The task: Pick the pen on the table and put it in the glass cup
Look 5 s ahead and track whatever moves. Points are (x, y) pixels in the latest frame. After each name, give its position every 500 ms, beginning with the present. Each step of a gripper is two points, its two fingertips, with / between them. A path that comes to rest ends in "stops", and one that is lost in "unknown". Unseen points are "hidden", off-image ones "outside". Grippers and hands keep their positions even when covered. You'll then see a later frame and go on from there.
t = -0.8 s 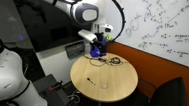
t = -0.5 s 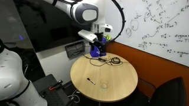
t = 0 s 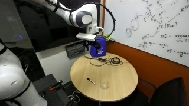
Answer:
black and white marker pen: (91, 81) (91, 81) (91, 81) (91, 81) (91, 81) (91, 81) (91, 81) (91, 81) (90, 80) (88, 78) (87, 76)
gripper: (97, 53)/(89, 51) (94, 55)/(85, 55) (93, 55)/(84, 56) (90, 62)/(82, 64) (87, 70)/(81, 73) (89, 73)/(84, 76) (91, 76)/(86, 79) (90, 78)/(87, 80) (88, 77)/(87, 78) (84, 73)/(83, 73) (82, 69)/(81, 70)

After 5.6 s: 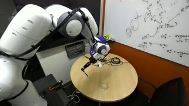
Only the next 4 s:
black and white marker pen: (85, 74) (87, 75) (91, 75) (95, 76) (97, 77) (98, 78) (99, 79) (101, 81) (103, 84)
gripper: (82, 70)/(82, 70) (84, 71)/(84, 71) (88, 71)/(88, 72) (93, 72)/(93, 73) (95, 74)/(96, 75) (96, 76)/(97, 77) (96, 76)/(97, 77) (96, 73)/(99, 76) (97, 69)/(99, 72)

